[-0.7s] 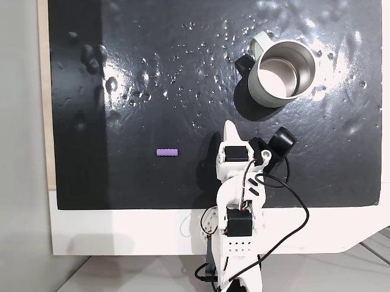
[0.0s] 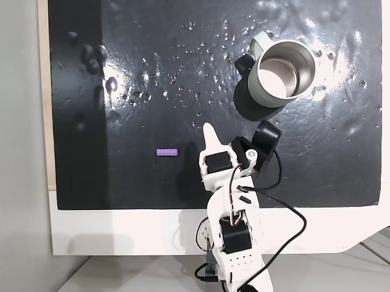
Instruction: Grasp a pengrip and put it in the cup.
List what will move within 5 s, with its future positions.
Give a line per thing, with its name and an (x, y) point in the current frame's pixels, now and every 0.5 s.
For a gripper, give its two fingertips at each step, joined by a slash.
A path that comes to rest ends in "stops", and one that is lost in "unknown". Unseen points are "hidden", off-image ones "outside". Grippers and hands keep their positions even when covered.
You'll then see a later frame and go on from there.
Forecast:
purple pengrip: (167, 152) (167, 152) hidden hidden hidden hidden hidden hidden hidden (207, 123) (248, 109)
gripper: (213, 125)/(213, 125) (178, 156)/(179, 140) (172, 167)/(175, 135) (168, 157)/(174, 122) (166, 159)/(169, 125) (169, 168)/(169, 138) (174, 163)/(176, 150) (172, 159)/(172, 158) (153, 159)/(152, 158) (180, 136)/(180, 135) (264, 114)/(264, 112)

